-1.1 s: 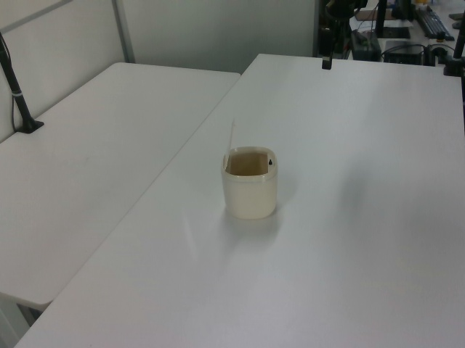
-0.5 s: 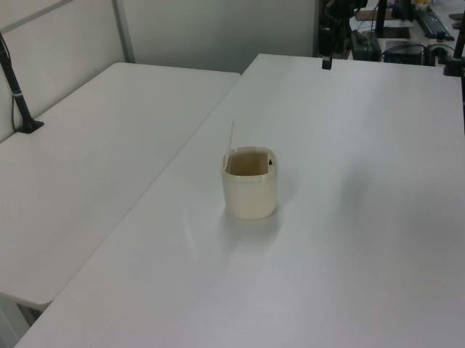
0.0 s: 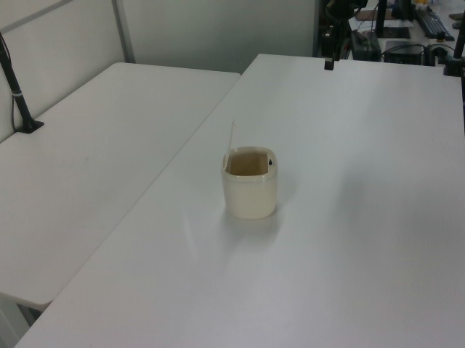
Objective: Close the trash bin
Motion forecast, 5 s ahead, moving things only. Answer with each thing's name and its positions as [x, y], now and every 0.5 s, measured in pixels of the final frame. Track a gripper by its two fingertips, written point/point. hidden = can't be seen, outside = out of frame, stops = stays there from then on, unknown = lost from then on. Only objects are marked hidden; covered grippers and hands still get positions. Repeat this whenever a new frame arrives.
cream trash bin lid: [230, 144] [230, 144] [230, 144] [230, 144] [230, 144] [232, 145] [240, 151] [247, 158] [248, 162] stops
gripper: [335, 60]/[329, 70] [327, 70]/[327, 70] [276, 75]/[276, 76] [232, 97]/[232, 97] [222, 113]/[222, 113] [227, 121]/[227, 121] [245, 135]/[245, 135] [256, 153]/[256, 153] [257, 157]/[257, 157] [256, 156]/[256, 156] [283, 104]/[283, 104]

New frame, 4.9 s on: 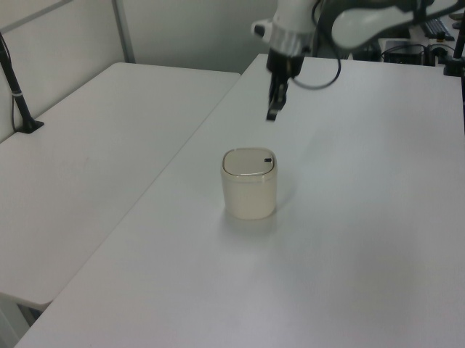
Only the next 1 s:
gripper: [270, 121]/[270, 121] [329, 67]/[329, 67] [344, 56]/[340, 66]

